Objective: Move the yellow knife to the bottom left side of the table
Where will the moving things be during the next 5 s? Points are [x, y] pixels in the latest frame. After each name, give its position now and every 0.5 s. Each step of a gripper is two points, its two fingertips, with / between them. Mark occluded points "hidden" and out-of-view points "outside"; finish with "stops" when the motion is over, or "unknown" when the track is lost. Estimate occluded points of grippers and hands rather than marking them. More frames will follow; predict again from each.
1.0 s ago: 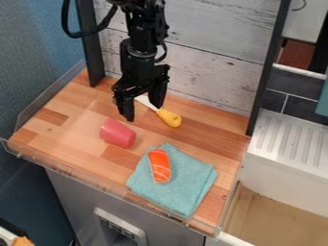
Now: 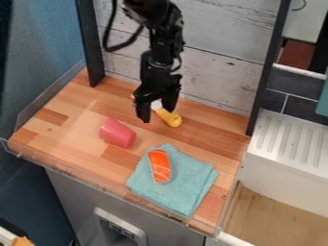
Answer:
yellow-handled toy knife: [158, 111] [158, 111] [158, 111] [156, 109] [155, 106] [131, 97] [96, 102] [70, 120] [68, 128] [71, 133] [75, 139]
black robot gripper: [146, 122]/[170, 111] [154, 125]/[177, 115] [161, 127]/[185, 118] [161, 124]/[181, 115] [161, 121]/[177, 113] [138, 112]/[153, 103] [105, 119]/[121, 109] [80, 139]/[97, 128] [77, 147]/[94, 136] [80, 150]/[97, 138] [83, 154]/[100, 141]

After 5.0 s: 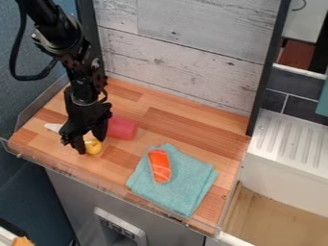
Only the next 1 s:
black robot gripper: [83, 154]/[100, 141] [81, 144]/[102, 128] [80, 134]/[104, 116]

